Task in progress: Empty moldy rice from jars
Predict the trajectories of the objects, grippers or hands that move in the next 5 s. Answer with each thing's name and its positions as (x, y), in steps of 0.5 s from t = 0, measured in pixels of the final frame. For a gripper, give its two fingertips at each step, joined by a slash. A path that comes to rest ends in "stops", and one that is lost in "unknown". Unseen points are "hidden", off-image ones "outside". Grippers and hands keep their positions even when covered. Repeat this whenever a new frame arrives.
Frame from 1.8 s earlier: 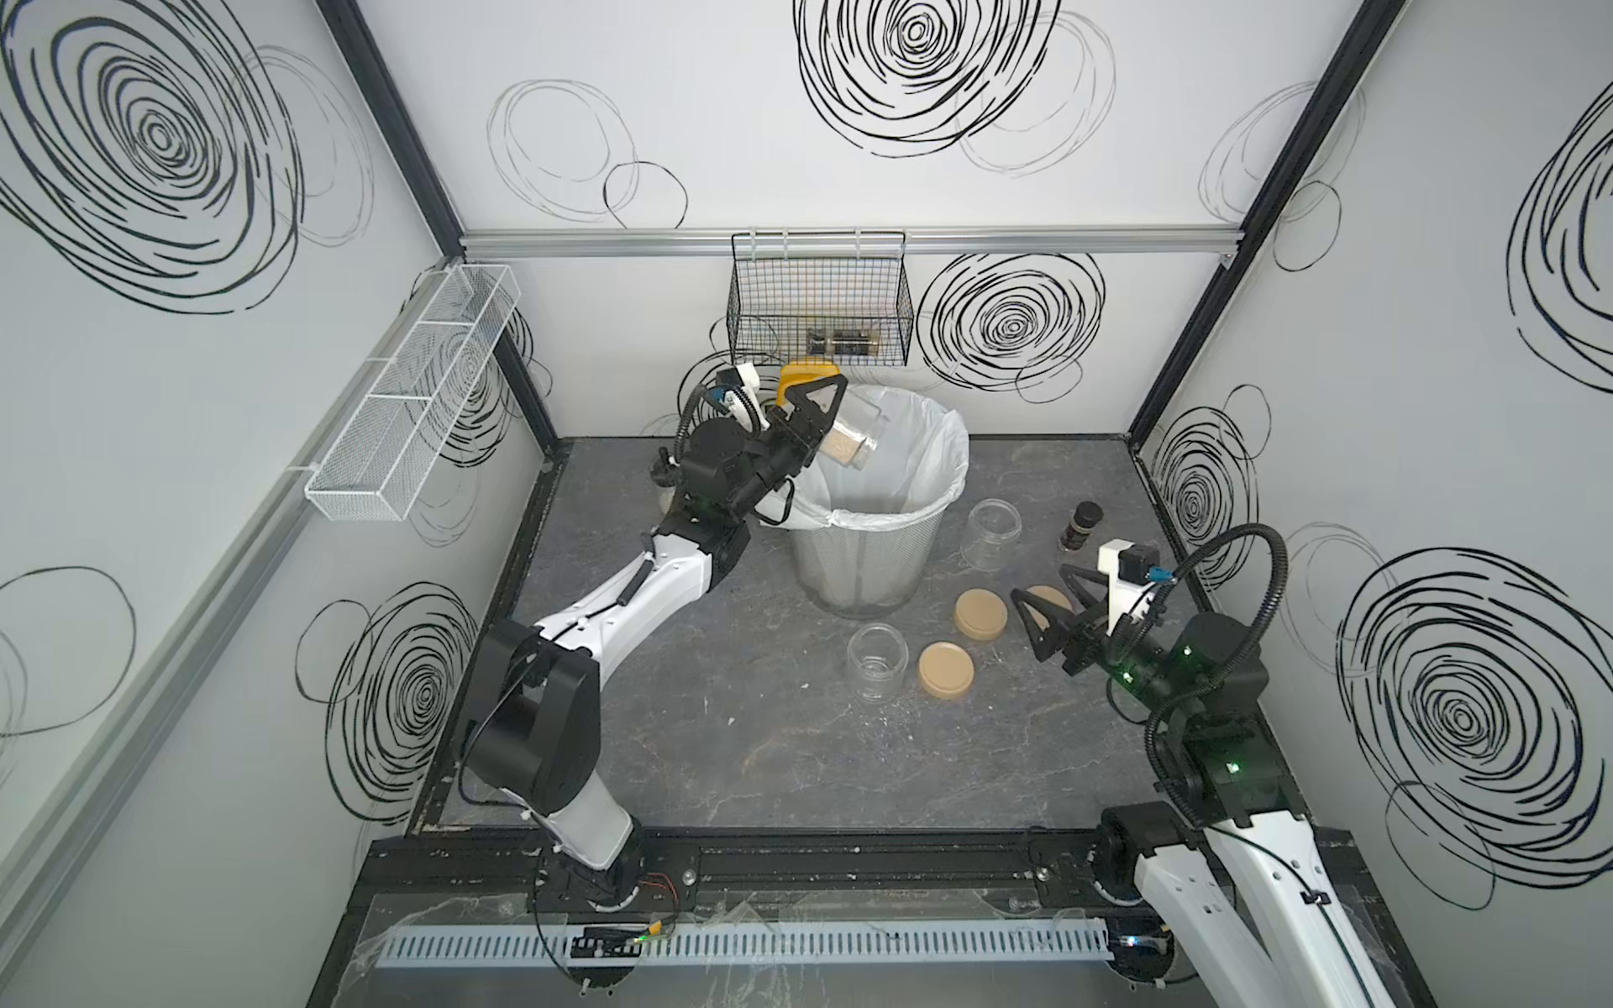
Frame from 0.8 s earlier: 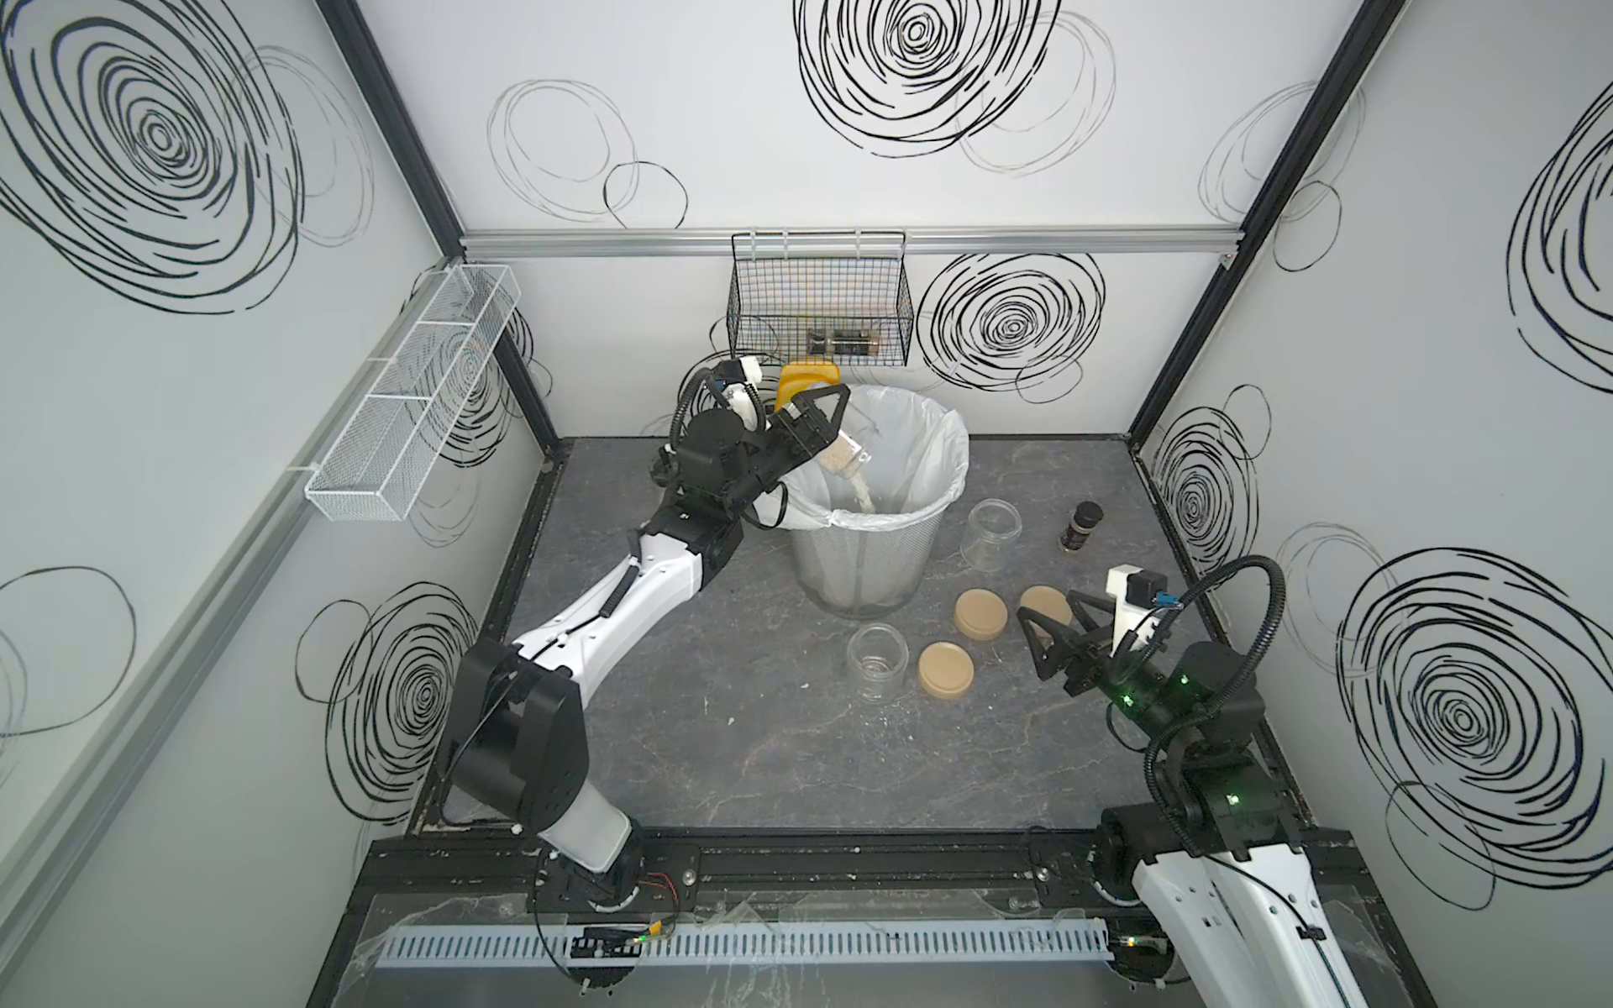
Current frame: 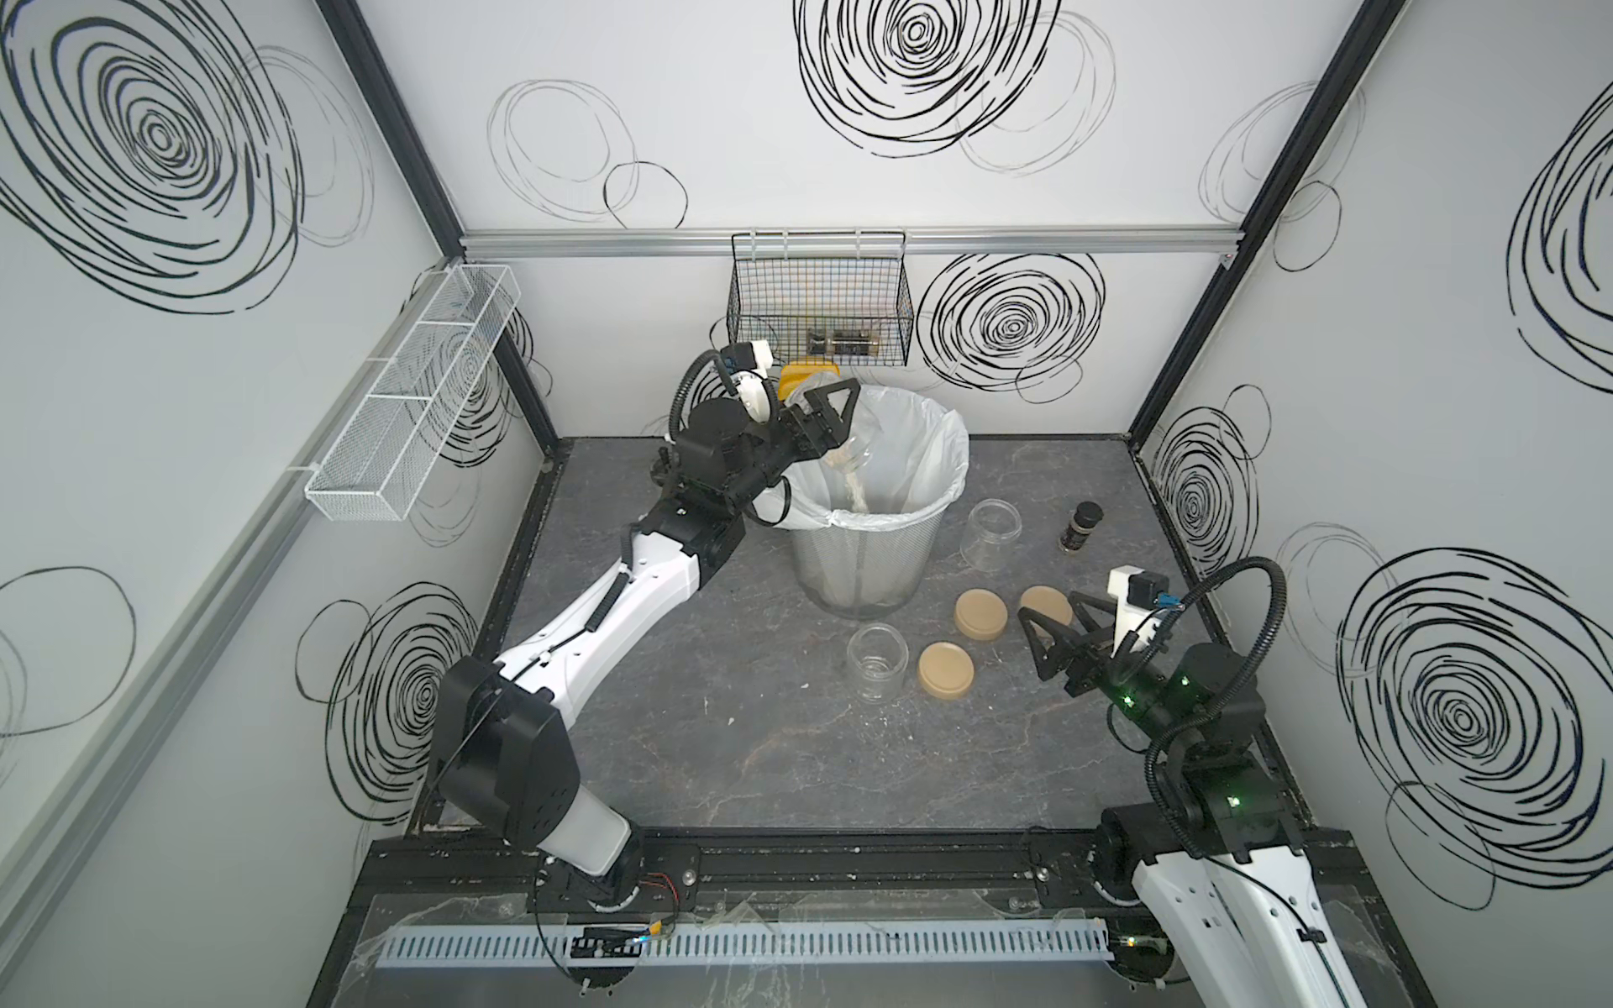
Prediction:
clear plastic jar: (839, 423) (839, 426) (856, 430) (871, 435) (879, 444) (884, 451) (880, 450) (865, 442) (850, 429) (850, 418) (863, 427)
left gripper: (857, 383)/(842, 438) (859, 388)/(844, 441) (887, 392)/(870, 448) (910, 398)/(890, 455) (915, 409)/(895, 464) (920, 419)/(899, 472) (915, 422)/(895, 475) (898, 415)/(880, 468) (883, 404)/(868, 454) (882, 394)/(866, 445) (897, 409)/(876, 455)

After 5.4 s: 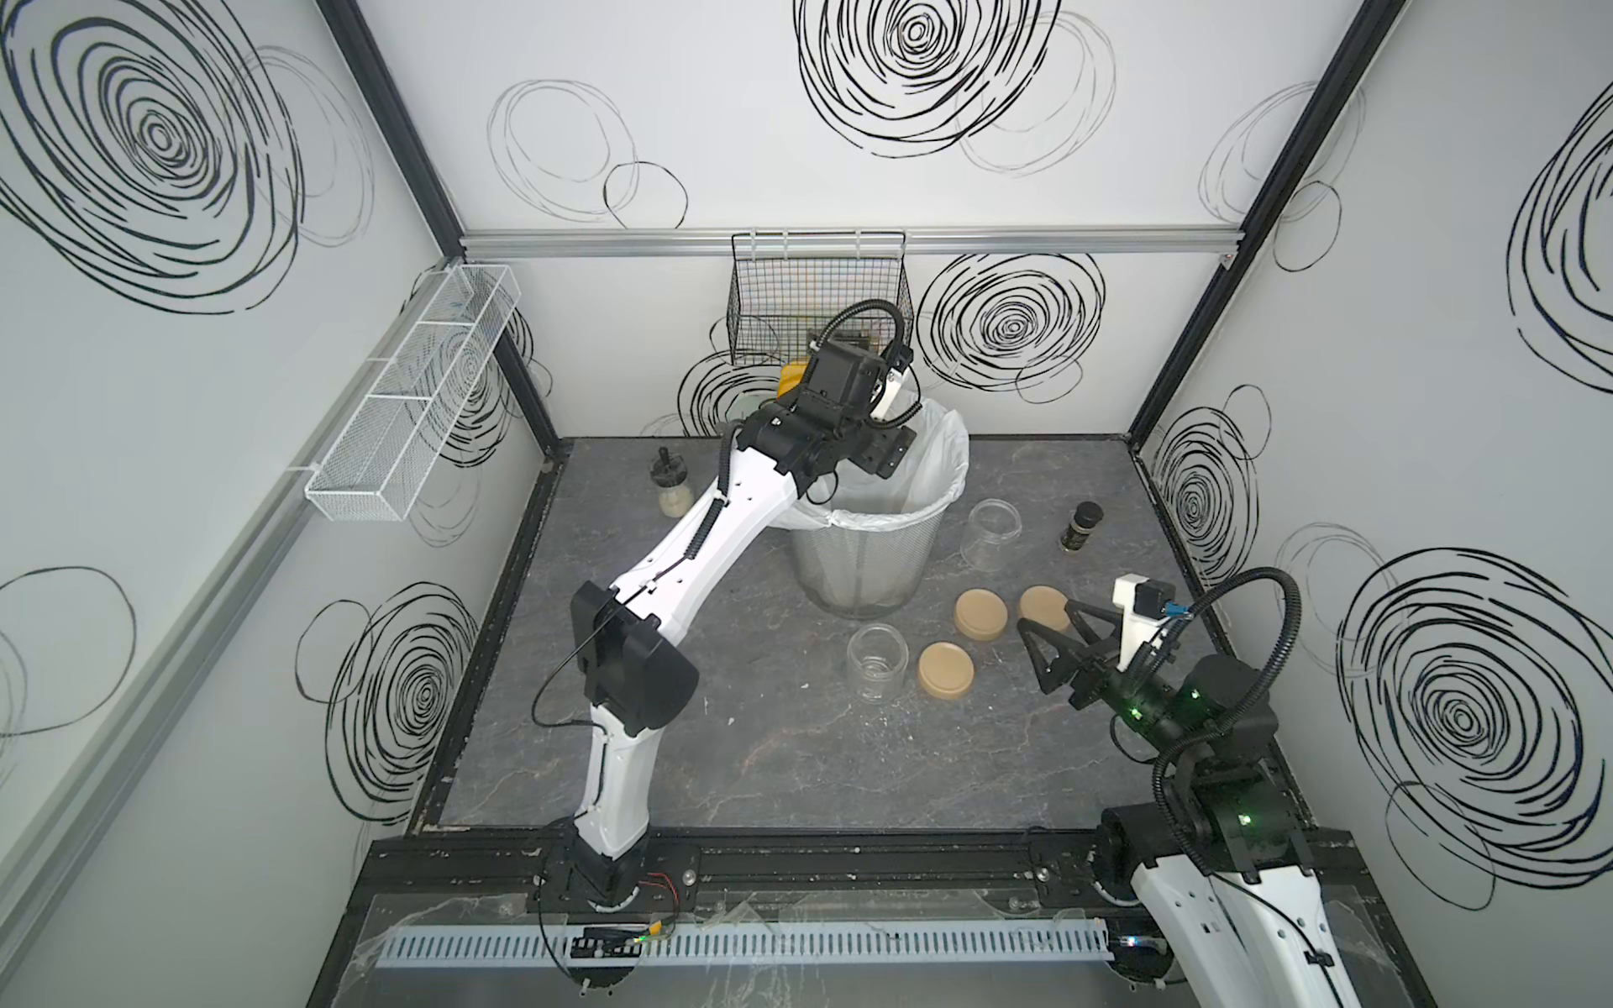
clear plastic jar: (877, 446) (856, 427) (836, 407) (840, 410) (871, 420) (905, 429) (929, 438) (934, 437) (935, 435) (935, 434) (856, 518)
left gripper: (912, 433)/(887, 474) (894, 409)/(871, 457) (876, 385)/(855, 439) (874, 385)/(852, 445) (897, 394)/(868, 461) (920, 401)/(888, 472) (933, 407)/(900, 481) (928, 406)/(900, 483) (897, 407)/(874, 488) (828, 410)/(811, 493) (735, 445)/(725, 525)
right gripper: (1018, 617)/(1066, 602) (1014, 614)/(1061, 599) (1009, 611)/(1057, 595) (1003, 582)/(1042, 560) (982, 525)/(1009, 495) (943, 504)/(968, 468) (926, 492)/(958, 465) (926, 486)/(948, 465) (928, 483)/(945, 463) (930, 474)/(945, 456) (851, 554)/(870, 534)

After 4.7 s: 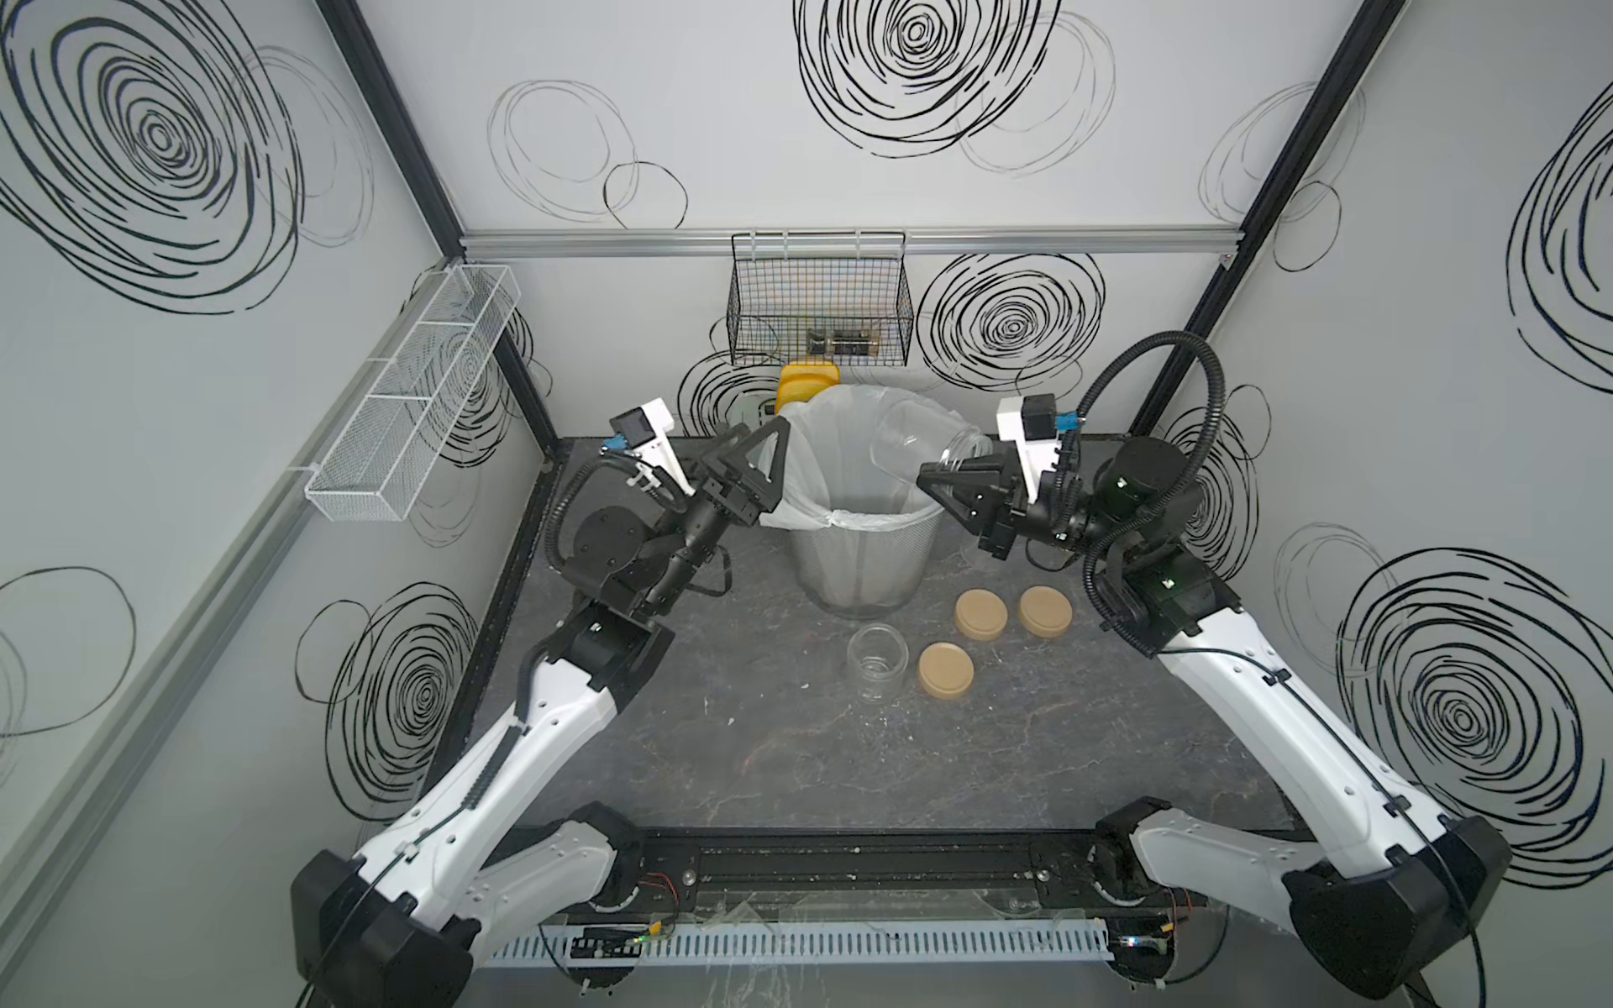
clear plastic jar: (925, 438) (796, 587) (779, 635) (784, 651) (786, 662) stops
left gripper: (784, 421)/(771, 501) (693, 465)/(685, 546) (663, 496)/(670, 564) (660, 500)/(669, 568) (658, 502)/(668, 571) (660, 504)/(668, 574) (665, 520)/(674, 582) (667, 561)/(679, 612) (674, 581)/(688, 631) (691, 570)/(701, 625) (691, 570)/(701, 625)
right gripper: (917, 481)/(932, 464) (793, 617)/(815, 595) (761, 670)/(781, 648) (764, 685)/(781, 661) (762, 690)/(783, 666) (754, 685)/(785, 662) (805, 655)/(838, 637) (934, 647)/(951, 614) (1032, 657)/(1042, 610) (1035, 628)/(1042, 585) (1031, 615)/(1038, 570)

